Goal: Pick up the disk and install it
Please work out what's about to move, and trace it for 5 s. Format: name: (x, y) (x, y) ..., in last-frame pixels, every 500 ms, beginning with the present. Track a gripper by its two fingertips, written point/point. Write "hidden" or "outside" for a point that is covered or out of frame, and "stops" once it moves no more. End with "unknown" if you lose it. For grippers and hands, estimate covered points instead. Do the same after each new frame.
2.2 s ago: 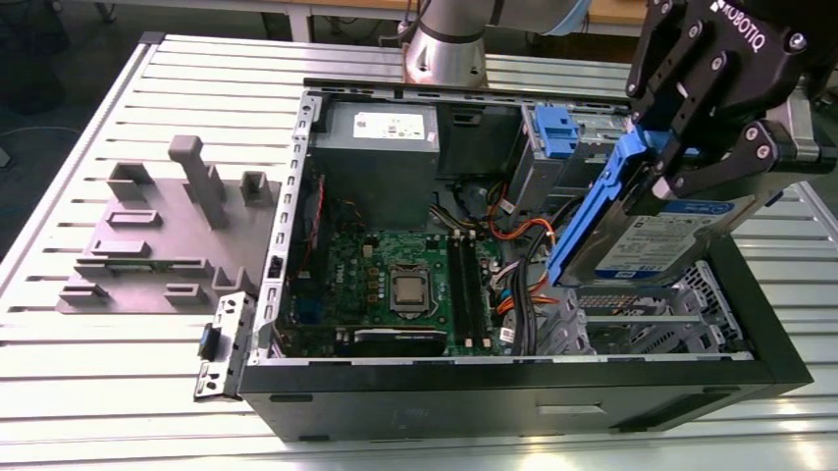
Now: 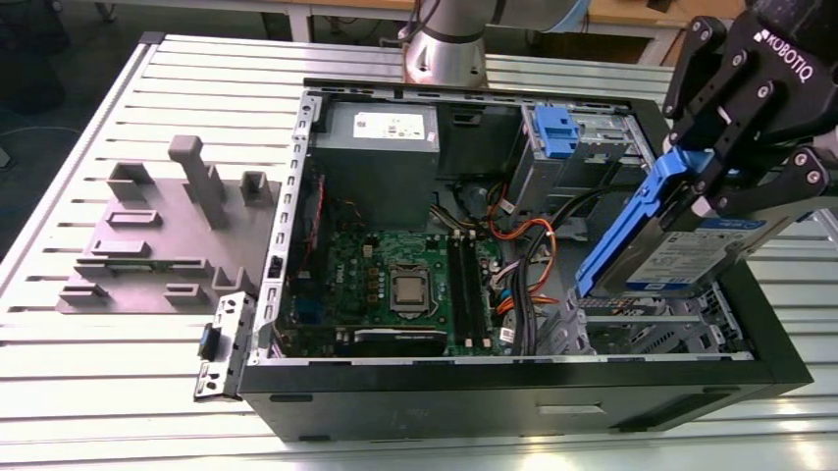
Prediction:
hard disk in blue caddy: (690, 232) (691, 236) (691, 241) (690, 245) (689, 251) (688, 254) (687, 256) (686, 257) (675, 267) (656, 283) (637, 299)
gripper: (660, 190)/(675, 221) (663, 193)/(678, 224) (662, 200)/(677, 231) (661, 205)/(675, 236) (658, 212)/(672, 243) (655, 217)/(669, 248) (653, 222)/(666, 252) (653, 222)/(666, 253) (653, 222)/(666, 253) (651, 218)/(668, 258) (645, 225)/(662, 264)

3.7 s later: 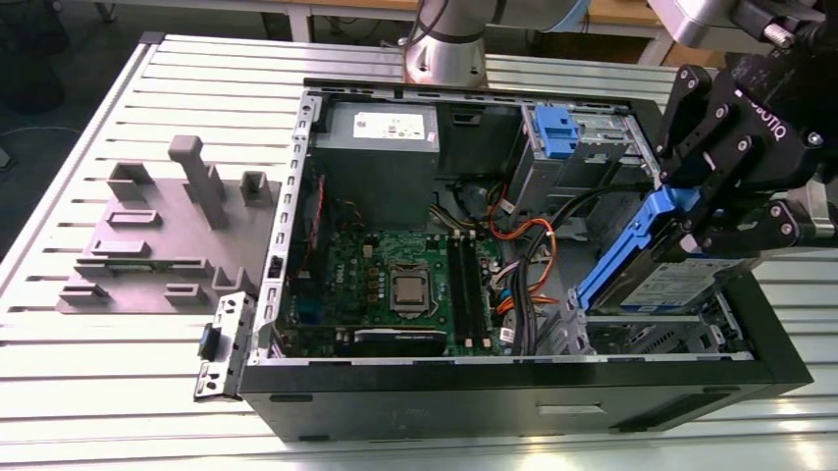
hard disk in blue caddy: (686, 258) (667, 274) (648, 290) (629, 306) (618, 315) stops
gripper: (653, 222)/(666, 253) (652, 221)/(666, 253) (649, 221)/(666, 260) (643, 228)/(659, 267) (641, 247)/(647, 263) (638, 261)/(638, 261) (632, 267)/(633, 268) (630, 273)/(630, 274) stops

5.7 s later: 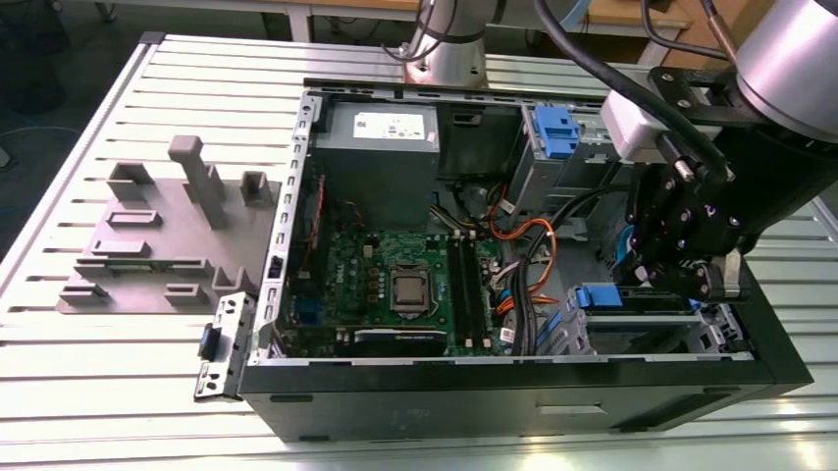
gripper: (627, 278)/(627, 278) (640, 278)/(640, 278) (643, 277)/(643, 278) (647, 273)/(647, 273) (655, 272)/(656, 273) (675, 272)/(676, 273) (693, 272)/(693, 272) (698, 276)/(698, 276) (695, 268)/(695, 268) (693, 263)/(694, 263) (692, 259)/(693, 259)

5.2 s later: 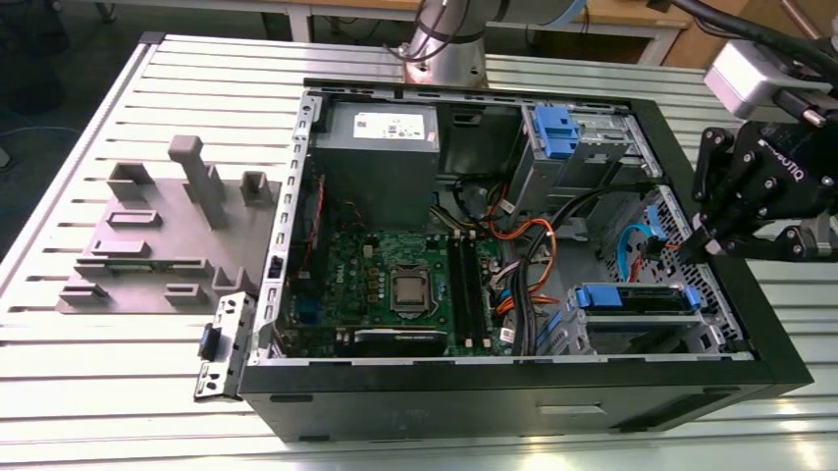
gripper: (691, 255)/(692, 256) (691, 247)/(691, 247) (691, 242)/(691, 242) (691, 240)/(692, 243) (688, 236)/(695, 249) (689, 241)/(697, 253) (686, 240)/(698, 259) (683, 236)/(695, 254) (681, 236)/(693, 254) (683, 237)/(694, 254) (691, 249)/(695, 255)

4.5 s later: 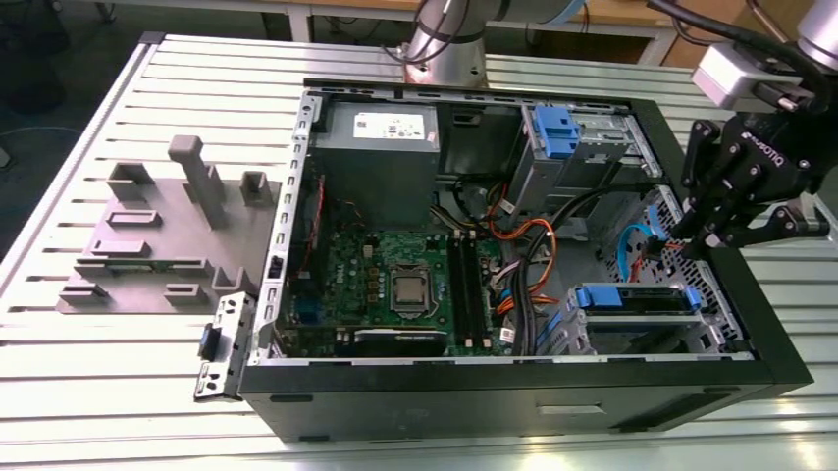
black SATA power connector: (689, 250) (692, 254) (695, 258) (694, 260) (690, 261) (686, 261) (683, 263) (680, 265) (677, 269) (674, 274) (670, 278)
gripper: (683, 237)/(694, 254) (691, 249)/(695, 255) (696, 256)/(700, 262) (693, 257)/(698, 262) (688, 257)/(692, 263) (685, 258)/(689, 263) (684, 259)/(688, 264) (678, 261)/(682, 267) (674, 263)/(678, 269) (670, 268)/(674, 273) (664, 273)/(668, 279)

